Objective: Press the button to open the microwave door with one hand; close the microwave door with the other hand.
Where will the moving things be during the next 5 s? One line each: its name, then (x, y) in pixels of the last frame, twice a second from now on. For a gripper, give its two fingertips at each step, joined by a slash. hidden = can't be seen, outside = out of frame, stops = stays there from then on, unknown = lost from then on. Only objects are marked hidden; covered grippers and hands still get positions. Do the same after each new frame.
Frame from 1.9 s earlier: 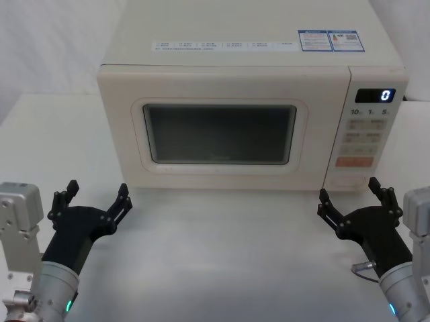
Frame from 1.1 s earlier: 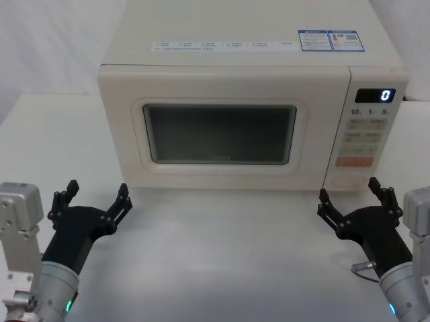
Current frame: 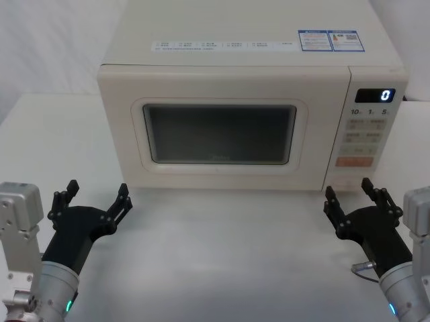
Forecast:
right gripper: (329, 188)/(365, 180) (341, 187)/(355, 183) (343, 183)/(354, 180) (345, 179)/(353, 178) (347, 177)/(352, 176) (346, 178)/(351, 177) (346, 180)/(351, 179) (345, 180)/(350, 179) (344, 178)/(349, 177) (341, 176)/(347, 175) (339, 174)/(344, 173)

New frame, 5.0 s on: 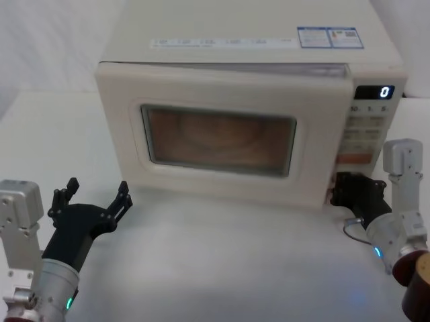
cream microwave door: (224, 134) (195, 187) (131, 195) (135, 195) stops
right gripper: (339, 174)/(344, 173) (338, 175)/(343, 174) (339, 177)/(345, 176) (340, 178)/(345, 178) (356, 177)/(362, 177) (372, 175)/(378, 174) (384, 167)/(395, 165) (397, 159)/(411, 156) (405, 154)/(425, 149) (395, 157)/(428, 150) (392, 159)/(429, 150)

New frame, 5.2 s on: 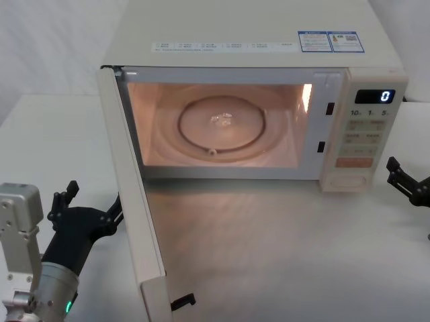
cream microwave door: (135, 195) (135, 195) (135, 195) (135, 195) (135, 195) (135, 195) (135, 195) (187, 186) (221, 153) (225, 137) (225, 134)
left gripper: (74, 182)/(124, 186) (74, 182)/(124, 186) (84, 183)/(113, 185) (92, 184)/(104, 185) (87, 184)/(93, 185) (75, 174)/(81, 176) (75, 153)/(81, 157) (134, 140)/(140, 145) (205, 134)/(211, 138) (253, 130)/(259, 134) (271, 121)/(277, 124)

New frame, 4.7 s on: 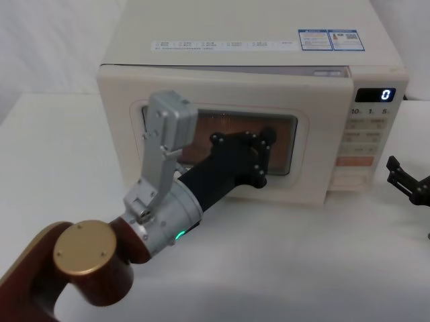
left gripper: (267, 129)/(273, 132) (274, 115)/(279, 119) (280, 99)/(286, 102) (283, 91)/(289, 95) (285, 85)/(291, 88) (284, 86)/(290, 89) (286, 98)/(292, 101) (287, 109)/(293, 112) (268, 125)/(274, 128) (212, 145)/(218, 148) (133, 158)/(139, 160)

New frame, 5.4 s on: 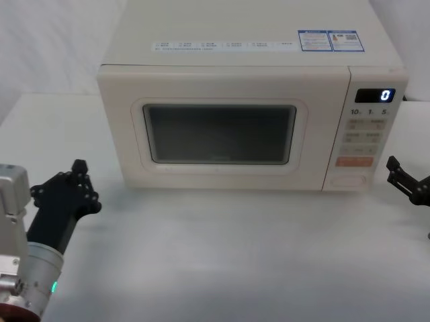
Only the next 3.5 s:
left gripper: (78, 161)/(84, 162) (67, 168)/(72, 168) (69, 171)/(75, 171) (77, 176)/(83, 177) (80, 179)/(88, 180) (76, 178)/(93, 179) (69, 177)/(100, 179) (63, 177)/(106, 179)

